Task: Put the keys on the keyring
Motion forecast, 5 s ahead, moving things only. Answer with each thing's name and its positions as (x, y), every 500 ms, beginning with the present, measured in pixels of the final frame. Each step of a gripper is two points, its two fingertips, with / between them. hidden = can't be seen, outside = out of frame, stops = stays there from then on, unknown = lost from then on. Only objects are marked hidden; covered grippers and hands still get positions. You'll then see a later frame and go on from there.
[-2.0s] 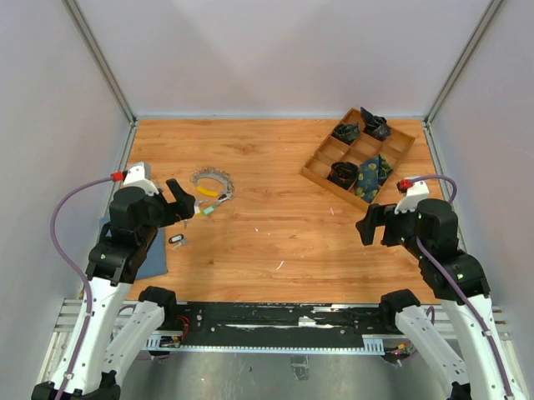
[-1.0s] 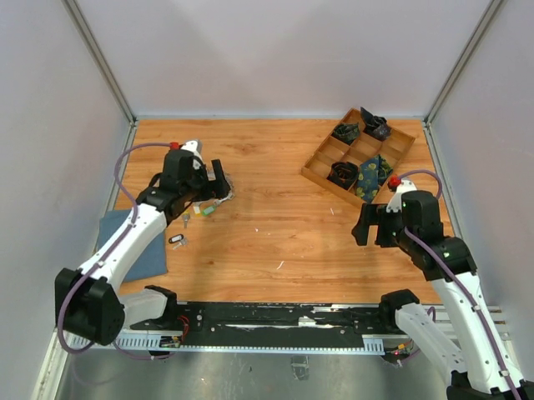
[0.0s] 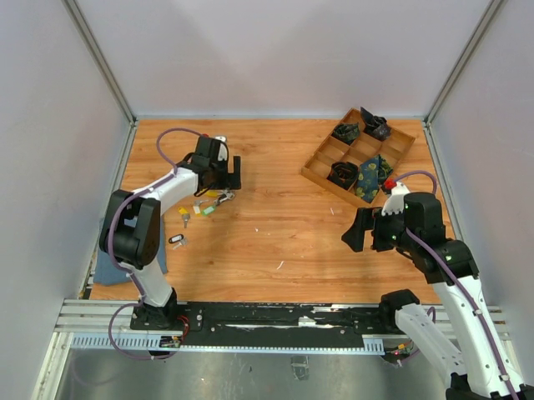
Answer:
large metal keyring with yellow sleeve: (214, 183) (217, 184) (220, 184) (223, 185) (226, 186) (228, 187) (228, 187) (232, 190) (245, 203) (266, 227) (281, 252)
key with black tag: (224, 198) (224, 198) (224, 198) (228, 201) (232, 205) (235, 207) (235, 207) (236, 209) (237, 217) (238, 230) hidden
robot's left gripper: (215, 185)/(239, 185) (220, 193)/(244, 193) (226, 191)/(250, 192) (249, 207)/(273, 212) (249, 199)/(274, 205) (228, 186)/(254, 191) (227, 192)/(252, 195) (232, 195)/(256, 198) (250, 207)/(273, 212) (275, 235)/(298, 242) (287, 257)/(311, 268)

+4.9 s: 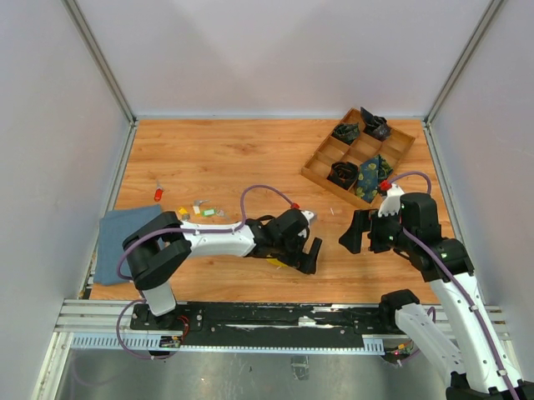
robot's left gripper: (291, 259)/(314, 270) (265, 207)/(293, 212) (231, 205)/(259, 206) (218, 220)/(245, 220) (217, 224)/(240, 222) (206, 219)/(228, 216) stops
robot's right gripper: (341, 239)/(367, 236) (343, 230)/(371, 231) (331, 234)/(358, 231) (305, 250)/(322, 243) (273, 247)/(284, 240) (257, 247)/(265, 242) (260, 248)/(265, 244) (260, 247)/(265, 244) (260, 244)/(265, 241) (258, 245)/(261, 243) (258, 243)/(258, 242)

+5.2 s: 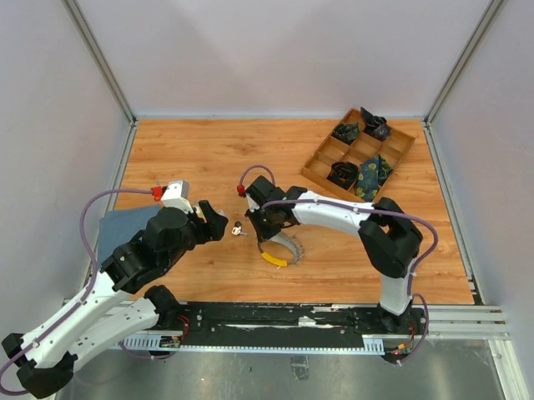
large metal keyring with yellow sleeve: (280, 248) (270, 237) (292, 247) (324, 266) (324, 266) (324, 266) (324, 266) (324, 266) (324, 266) (328, 253) (332, 232)
robot's left gripper: (204, 220)/(226, 218) (224, 209)/(245, 216) (258, 196)/(268, 209) (261, 197)/(274, 210) (254, 204)/(269, 214) (252, 208)/(267, 217) (253, 210)/(267, 219) (253, 211)/(267, 219) (253, 211)/(267, 219) (252, 210)/(265, 218) (249, 202)/(263, 211)
robot's right gripper: (260, 241)/(260, 241) (272, 226)/(272, 226) (290, 215)/(290, 215) (306, 222)/(314, 214) (313, 244)/(326, 238) (352, 246)/(364, 249) (349, 260)/(357, 264) (347, 259)/(353, 262) (348, 260)/(350, 262) (345, 254)/(346, 254) (325, 220)/(325, 220)

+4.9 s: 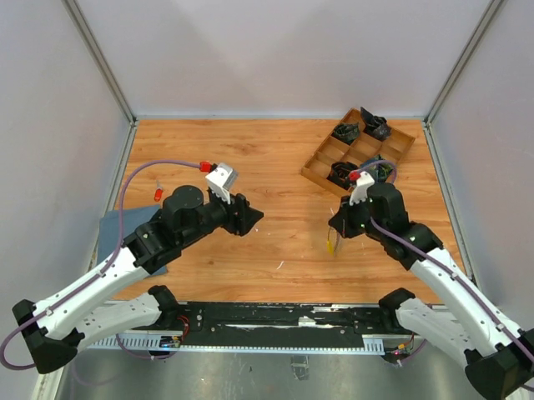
large metal keyring with yellow sleeve: (335, 234) (320, 223) (298, 227) (283, 235) (287, 223) (281, 244) (284, 246) (287, 235) (294, 249) (299, 256) (303, 256)
robot's left gripper: (249, 204)/(263, 213) (248, 190)/(262, 203) (259, 187)/(270, 205) (273, 202)/(277, 216) (280, 210)/(282, 221) (282, 212)/(283, 220) (282, 215)/(282, 216) (281, 213)/(281, 213) (298, 235)/(298, 235) (305, 240)/(305, 240) (306, 241)/(306, 241)
robot's right gripper: (330, 222)/(330, 222) (303, 212)/(303, 212) (296, 212)/(296, 211) (289, 210)/(289, 209) (287, 209)/(287, 209) (284, 210)/(284, 210) (280, 213)/(280, 213) (287, 221)/(287, 211) (310, 228)/(312, 216) (312, 243)/(311, 233) (311, 244)/(310, 236)

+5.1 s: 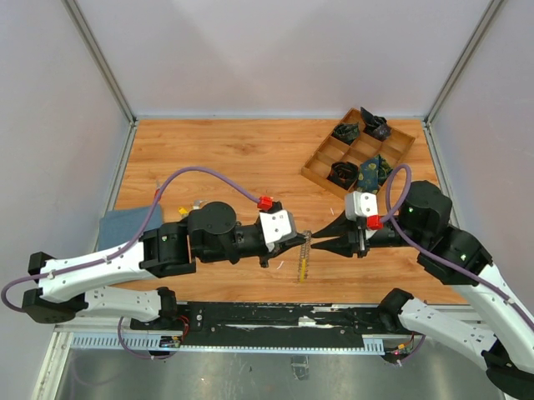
large metal keyring with yellow sleeve: (305, 257) (297, 258) (298, 258) (309, 257) (311, 258) (312, 259) (311, 258) (301, 262) (293, 263) stops
robot's left gripper: (306, 240)/(306, 240) (306, 240)/(306, 240) (306, 240)/(306, 240) (305, 236)/(306, 242) (307, 234)/(310, 244) (309, 236)/(311, 247) (310, 242)/(310, 243) (299, 243)/(299, 243) (290, 241)/(290, 241) stops
robot's right gripper: (310, 244)/(310, 237) (306, 242)/(306, 237) (306, 239)/(306, 239) (313, 239)/(313, 238) (318, 247)/(318, 247) (317, 245)/(317, 245) (311, 246)/(311, 246) (314, 246)/(314, 240) (299, 241)/(299, 234) (295, 241)/(295, 235) (292, 241)/(292, 237)

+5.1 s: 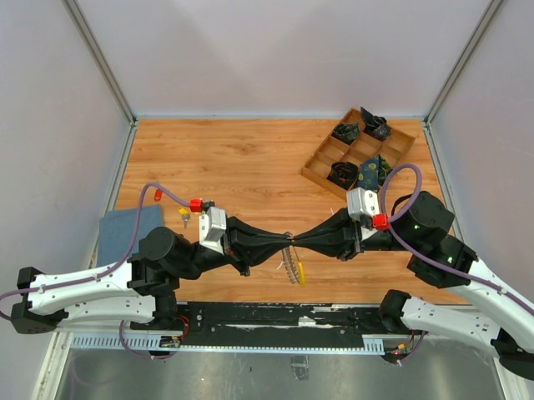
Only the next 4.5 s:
large metal keyring with yellow sleeve: (293, 261) (295, 262) (298, 263) (300, 264) (300, 265) (298, 266) (296, 267) (296, 264) (300, 256) (304, 249)
robot's left gripper: (291, 241)/(291, 241) (291, 239)/(292, 245) (294, 241)/(296, 253) (299, 242)/(301, 251) (300, 247)/(300, 247) (297, 249)/(297, 249) (297, 249)/(297, 249) (297, 249)/(297, 249) (281, 232)/(284, 248) (273, 225)/(285, 246)
robot's right gripper: (291, 240)/(291, 239) (295, 242)/(295, 241) (301, 245)/(301, 244) (303, 246)/(303, 246) (308, 248)/(308, 239) (303, 248)/(303, 238) (298, 249)/(298, 241) (296, 246)/(296, 246) (306, 234)/(306, 234) (308, 234)/(308, 234)

